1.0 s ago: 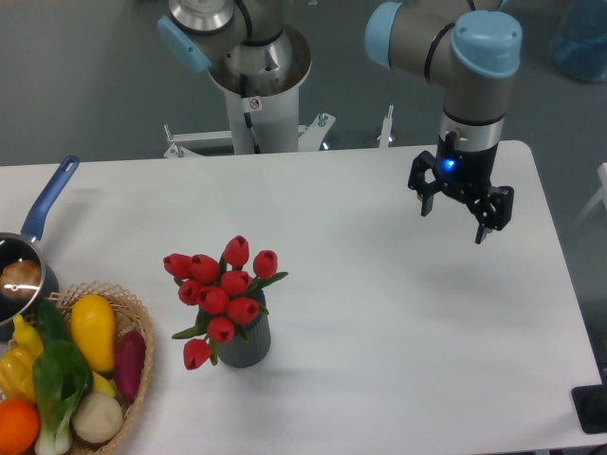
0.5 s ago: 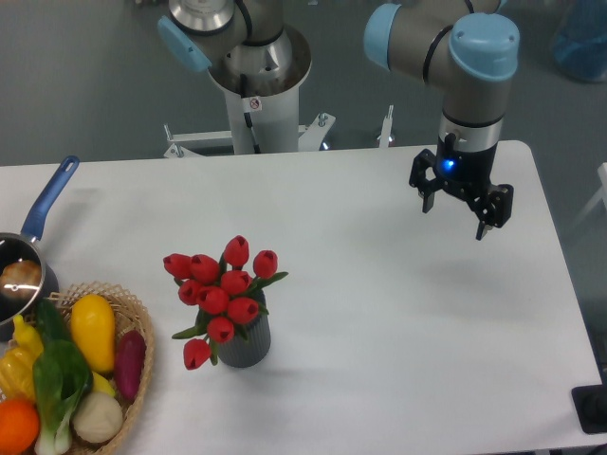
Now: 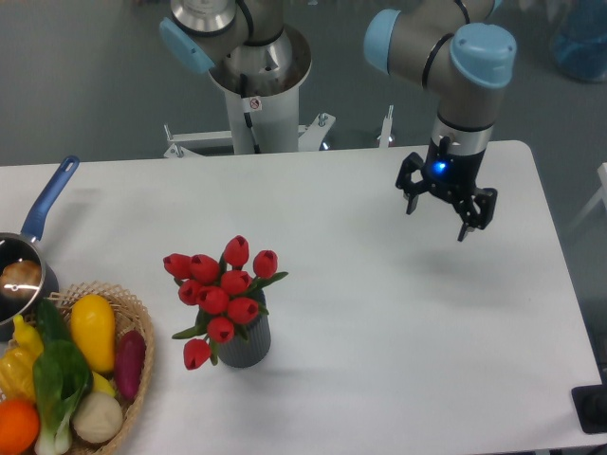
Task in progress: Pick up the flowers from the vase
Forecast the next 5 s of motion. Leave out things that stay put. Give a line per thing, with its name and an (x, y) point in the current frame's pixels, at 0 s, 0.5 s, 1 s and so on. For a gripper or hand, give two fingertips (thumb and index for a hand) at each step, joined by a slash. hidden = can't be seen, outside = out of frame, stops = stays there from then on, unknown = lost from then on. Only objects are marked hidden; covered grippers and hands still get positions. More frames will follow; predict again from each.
red tulip bouquet: (224, 300) (224, 300) (224, 300) (222, 303) (221, 306) (219, 314) (214, 313) (214, 301) (227, 286) (265, 264) (313, 246)
gripper: (461, 234)/(414, 210) (407, 256)/(361, 227) (323, 281)/(278, 244) (292, 294)/(248, 251) (271, 322)/(232, 276) (245, 321)/(223, 293) (232, 305)/(229, 302) (230, 290)/(227, 287) (238, 278)/(235, 275) (278, 258)/(275, 254) (303, 236)/(299, 233)

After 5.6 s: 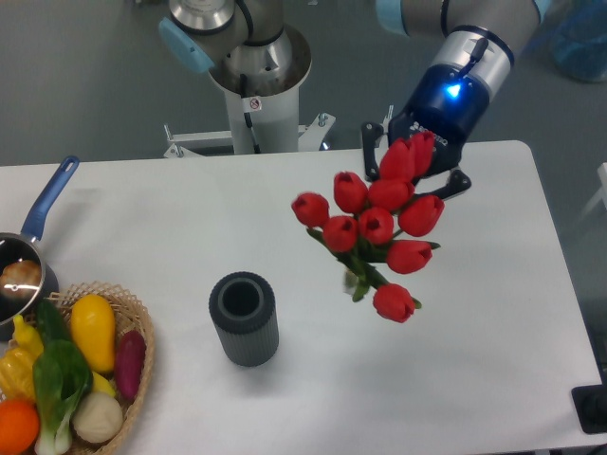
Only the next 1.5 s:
red tulip bouquet: (372, 224) (417, 246) (463, 254) (487, 260)
dark gray ribbed vase: (244, 319) (244, 319) (231, 321) (203, 325)
human hand: outside (243, 409)/(193, 380) (259, 363)/(193, 336) (234, 356)/(175, 340)
gripper: (380, 224)/(376, 221) (431, 247)/(427, 245) (485, 248)/(485, 248) (505, 240)/(504, 239)

